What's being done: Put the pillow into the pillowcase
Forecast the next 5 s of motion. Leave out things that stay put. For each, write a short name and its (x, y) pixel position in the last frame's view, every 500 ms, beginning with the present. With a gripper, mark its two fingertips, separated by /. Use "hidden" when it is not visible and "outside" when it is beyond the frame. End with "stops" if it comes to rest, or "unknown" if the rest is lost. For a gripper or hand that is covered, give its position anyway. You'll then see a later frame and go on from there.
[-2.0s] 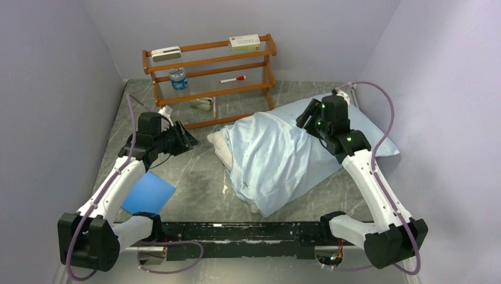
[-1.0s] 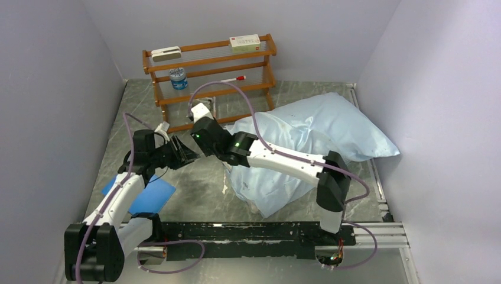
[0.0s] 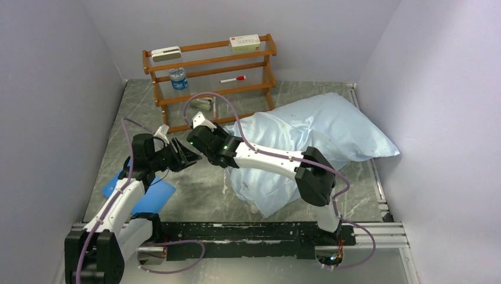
robot's left gripper: (196, 161)/(201, 157) (196, 160)/(201, 156) (202, 155)/(203, 153) (219, 153)/(220, 151) (221, 146)/(224, 143) (209, 154)/(217, 150) (218, 156)/(224, 153) (209, 160)/(214, 158) (214, 167)/(221, 165) (213, 168)/(220, 165) (218, 168)/(224, 165)
robot's right gripper: (224, 139)/(229, 135) (220, 138)/(220, 138) (199, 145)/(199, 145) (193, 131)/(193, 131) (205, 122)/(205, 122) (216, 106)/(216, 106) stops

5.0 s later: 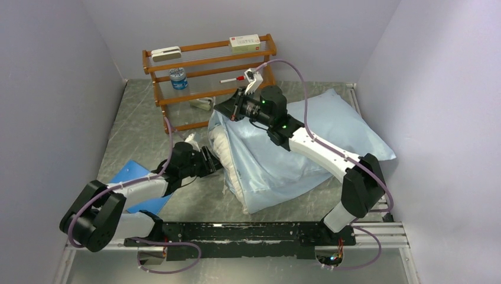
light blue pillowcase: (297, 148) (296, 147) (290, 149) (290, 143) (291, 137) stops
robot's left gripper: (218, 168)/(225, 165) (223, 170)/(226, 169) (219, 163)/(219, 163) (227, 150)/(227, 150) (221, 153)/(221, 153) (212, 168)/(221, 167) (221, 171)/(231, 165) (230, 180)/(241, 174) (228, 186)/(228, 186) (220, 176)/(230, 178) (227, 143)/(238, 146)
robot's right gripper: (215, 106)/(215, 106) (213, 107)/(213, 107) (203, 129)/(225, 118) (224, 169)/(244, 152) (254, 132)/(254, 131) (248, 125)/(248, 125) (244, 126)/(245, 125) stops

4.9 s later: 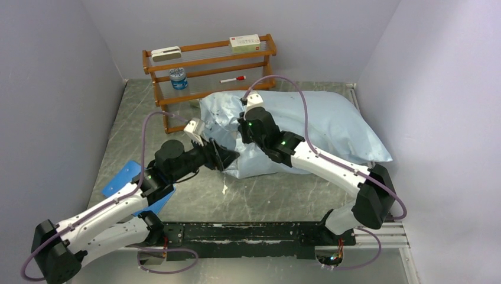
light blue pillowcase: (290, 133) (285, 142) stops
robot's left gripper: (226, 148)/(238, 152) (219, 141)/(231, 140) (206, 167)/(221, 163) (215, 168)/(228, 166) (222, 163)/(230, 166) (233, 178)/(238, 183) (236, 187)/(242, 194) (235, 194)/(236, 196) (207, 190)/(220, 189) (220, 186)/(233, 185) (235, 198)/(239, 200)
robot's right gripper: (241, 127)/(241, 127) (233, 123)/(254, 118) (237, 118)/(261, 113) (235, 120)/(259, 115) (232, 122)/(256, 117) (232, 122)/(255, 116) (230, 123)/(253, 117) (231, 126)/(253, 120) (231, 128)/(253, 122) (234, 129)/(256, 123) (234, 134)/(256, 127)

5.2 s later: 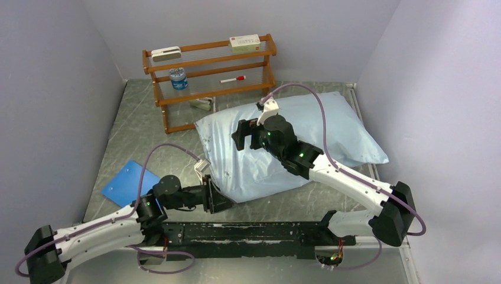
light blue pillowcase: (283, 144) (281, 147) (278, 149) (278, 150) stops
robot's left gripper: (235, 201)/(238, 204) (221, 211)/(224, 215) (205, 219)/(212, 224) (209, 173)/(223, 177) (224, 195)/(229, 196) (196, 163)/(211, 161) (189, 146)/(208, 145) (179, 124)/(199, 131) (183, 130)/(201, 138) (184, 131)/(202, 140) unknown
robot's right gripper: (233, 134)/(255, 128) (233, 134)/(255, 128) (233, 134)/(255, 128) (239, 120)/(261, 116) (266, 145)/(287, 146) (271, 140)/(293, 141) (271, 133)/(294, 132) (281, 121)/(304, 120) (274, 125)/(295, 122) (276, 126)/(297, 124) unknown

